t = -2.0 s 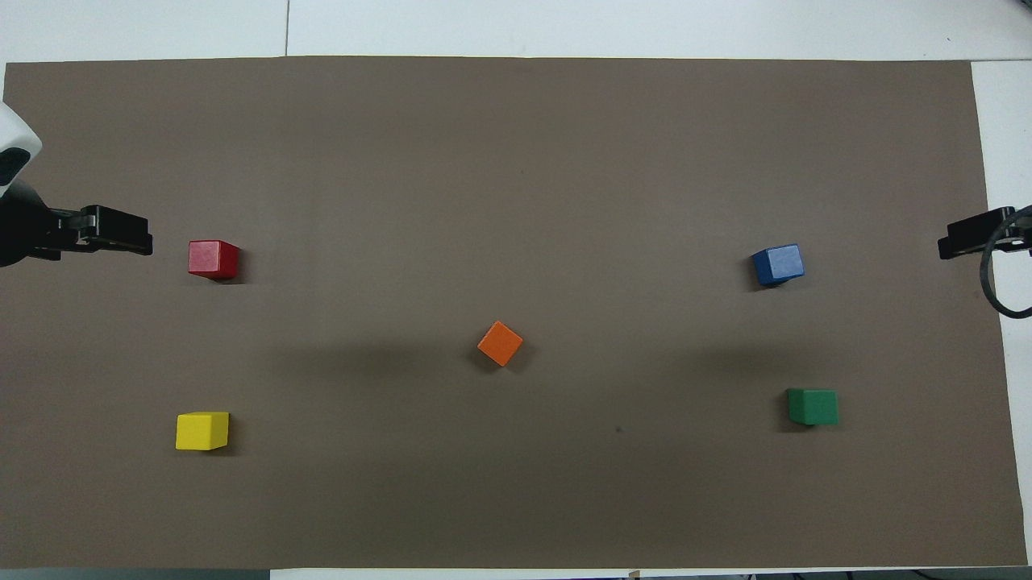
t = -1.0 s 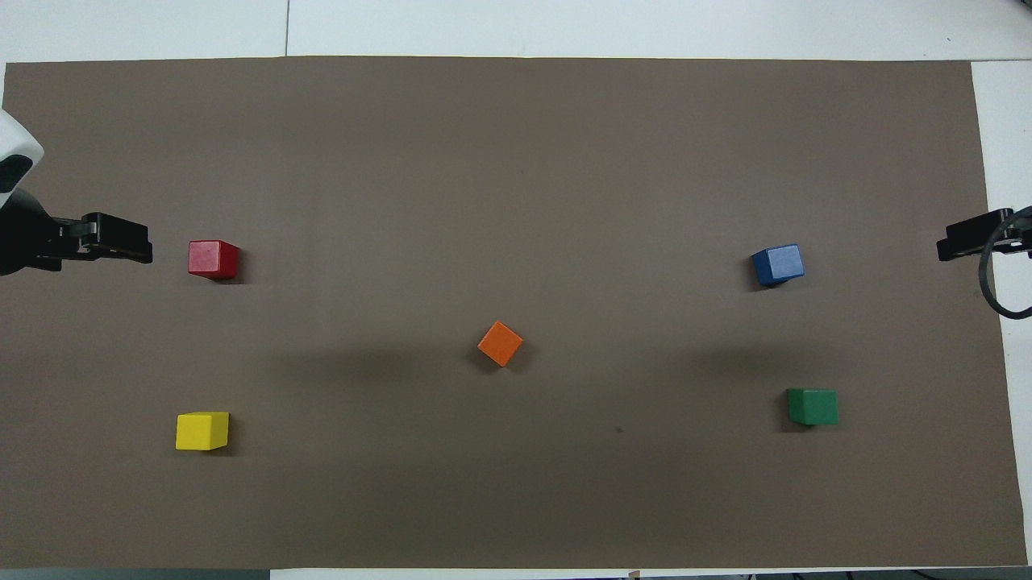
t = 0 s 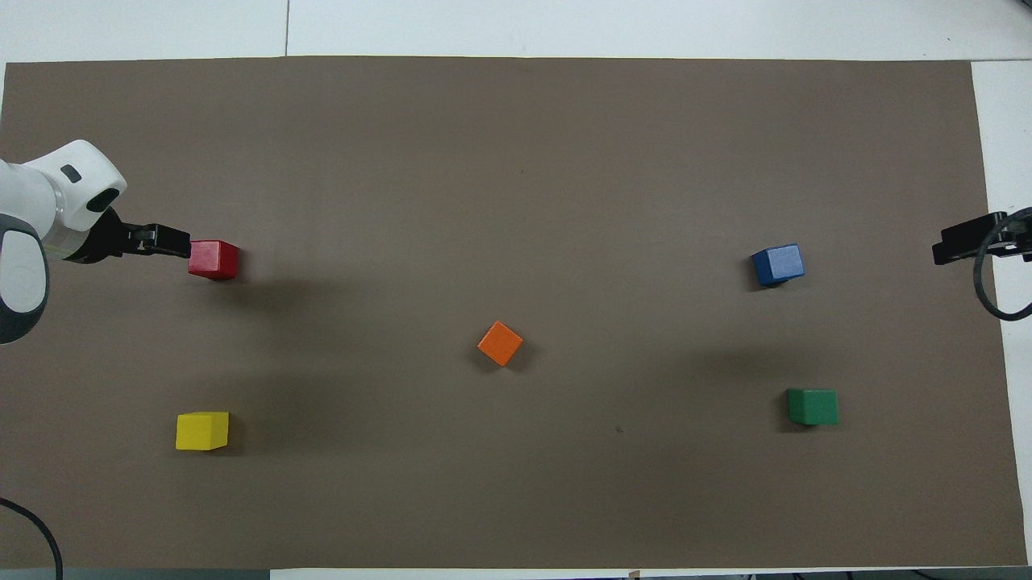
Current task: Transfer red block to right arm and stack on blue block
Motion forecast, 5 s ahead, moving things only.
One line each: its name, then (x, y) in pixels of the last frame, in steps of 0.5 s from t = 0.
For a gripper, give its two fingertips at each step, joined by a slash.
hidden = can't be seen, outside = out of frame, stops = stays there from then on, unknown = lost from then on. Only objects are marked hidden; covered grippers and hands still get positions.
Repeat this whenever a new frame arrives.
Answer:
red block: (213, 259) (213, 259) (213, 259) (213, 259) (213, 259) (213, 259) (220, 256) (241, 235) (263, 226) (329, 210) (472, 229)
robot's left gripper: (180, 246)/(115, 245) (204, 245)/(144, 243) (222, 246)/(165, 244) (228, 248)/(172, 246) (233, 253)/(177, 251) (236, 256)/(182, 254) (233, 254)/(202, 256) (251, 220)/(225, 236) (282, 205)/(259, 235) (349, 184)/(334, 226) (492, 202)/(486, 250)
robot's right gripper: (1026, 251)/(943, 253) (1016, 259)/(934, 262) (1013, 264)/(932, 267) (1011, 267)/(930, 270) (1011, 267)/(930, 270) (1010, 267)/(929, 270) (1010, 267)/(929, 270) (988, 266)/(912, 267) (894, 255)/(857, 242) (833, 303)/(856, 292) (771, 307)/(824, 302)

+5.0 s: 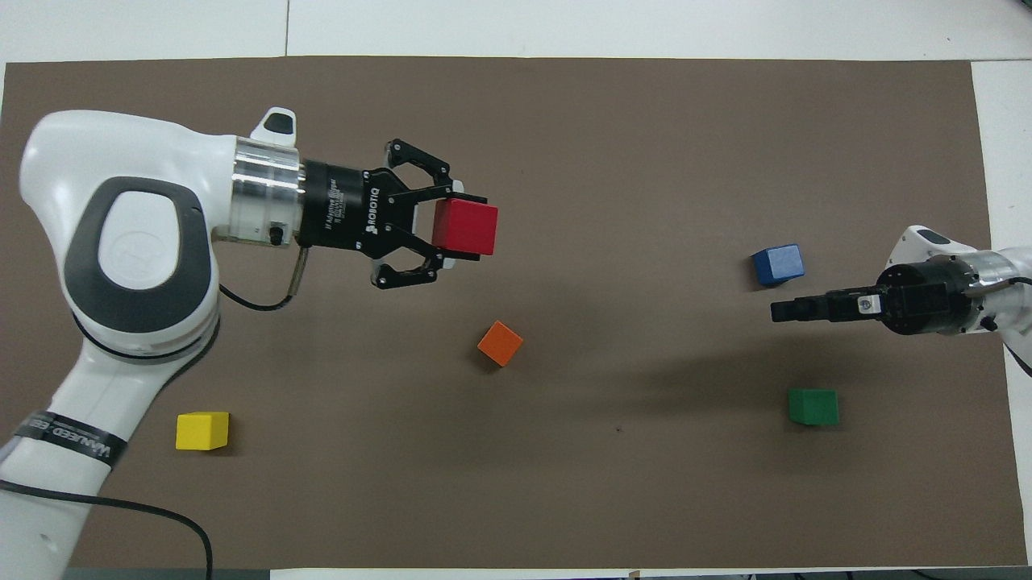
red block: (466, 227) (554, 253) (591, 262) (615, 264) (621, 256) (624, 251) (620, 248) (612, 240) stops
robot's left gripper: (481, 200)/(474, 248) (567, 224)/(571, 272) (600, 234)/(606, 282) (624, 236)/(633, 283) (633, 223)/(644, 270) (631, 222)/(643, 268) (629, 220)/(642, 266) (615, 210)/(629, 253) stops
robot's right gripper: (773, 311)/(827, 307) (749, 259)/(816, 239) (696, 236)/(748, 209) (670, 235)/(717, 207) (632, 239)/(672, 211) (617, 239)/(656, 210) (617, 239)/(655, 211) (617, 237)/(657, 209) (604, 242)/(642, 215) (597, 244)/(630, 219) (594, 240)/(614, 224)

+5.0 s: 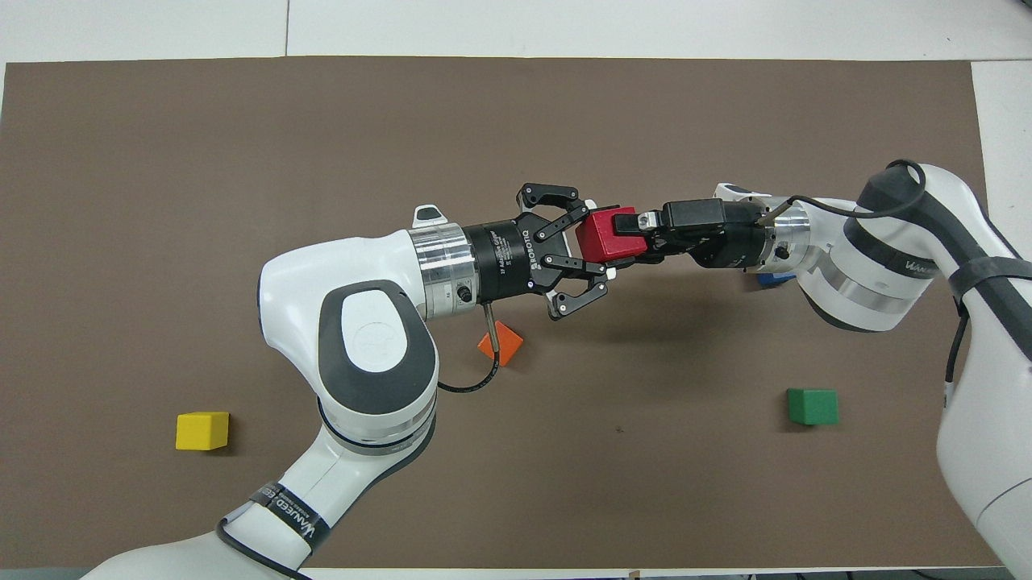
red block: (611, 235) (611, 235) (603, 239) (600, 237) (600, 237) (613, 206) (643, 180) (711, 188) (799, 232) (865, 263) (855, 254)
robot's left gripper: (616, 206)/(630, 250) (615, 206)/(629, 250) (603, 194)/(627, 268) (573, 179)/(593, 256) (495, 192)/(499, 270) (355, 229)/(335, 299) (274, 254)/(220, 301) (179, 249)/(102, 290) (129, 274)/(40, 297) (125, 259)/(35, 280) (122, 264)/(33, 274)
robot's right gripper: (594, 240)/(614, 224) (593, 240)/(613, 224) (585, 243)/(603, 227) (585, 241)/(603, 225) (585, 240)/(602, 224) (588, 227)/(605, 211) (630, 183)/(638, 155) (701, 189)/(689, 159) (812, 235)/(776, 219) (893, 266)/(846, 261) (866, 235)/(823, 237)

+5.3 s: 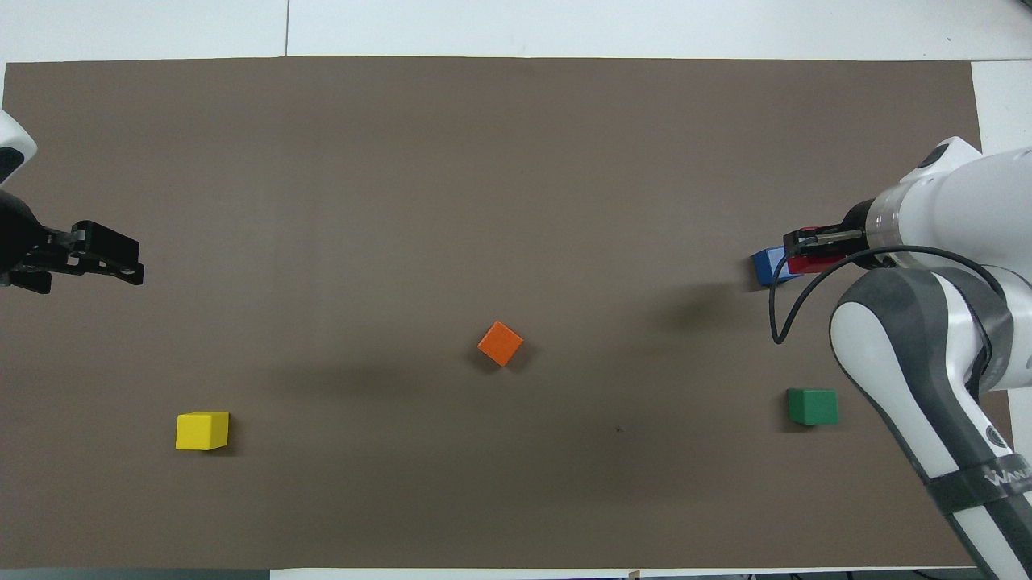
red block: (816, 251) (809, 248) (813, 246) (810, 248) (802, 247) (793, 247) stops
robot's left gripper: (130, 273)/(41, 282) (112, 283)/(19, 293) (108, 266)/(17, 276) (110, 261)/(17, 266) (139, 275)/(52, 276) (128, 275)/(41, 270) (134, 266)/(45, 271) (127, 266)/(38, 273) stops
robot's right gripper: (831, 243)/(792, 246) (825, 240)/(788, 247) (827, 239)/(791, 245) (826, 240)/(791, 246) (821, 236)/(786, 241) (806, 237)/(771, 243) (803, 243)/(769, 249) stops

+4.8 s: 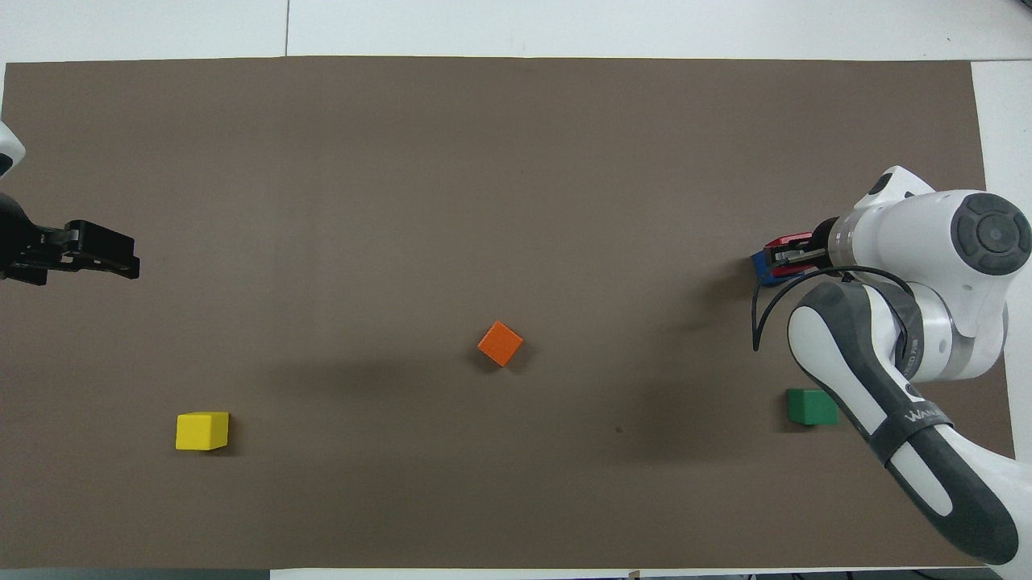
robot's right gripper: (807, 246)/(773, 252) (807, 247)/(773, 253) (817, 250)/(764, 259) (822, 250)/(764, 260) (842, 241)/(780, 250) (887, 250)/(818, 258) (960, 282)/(878, 289) (1016, 265)/(928, 271) (1030, 253)/(941, 258) (1024, 255)/(934, 258) (1014, 256)/(927, 257)

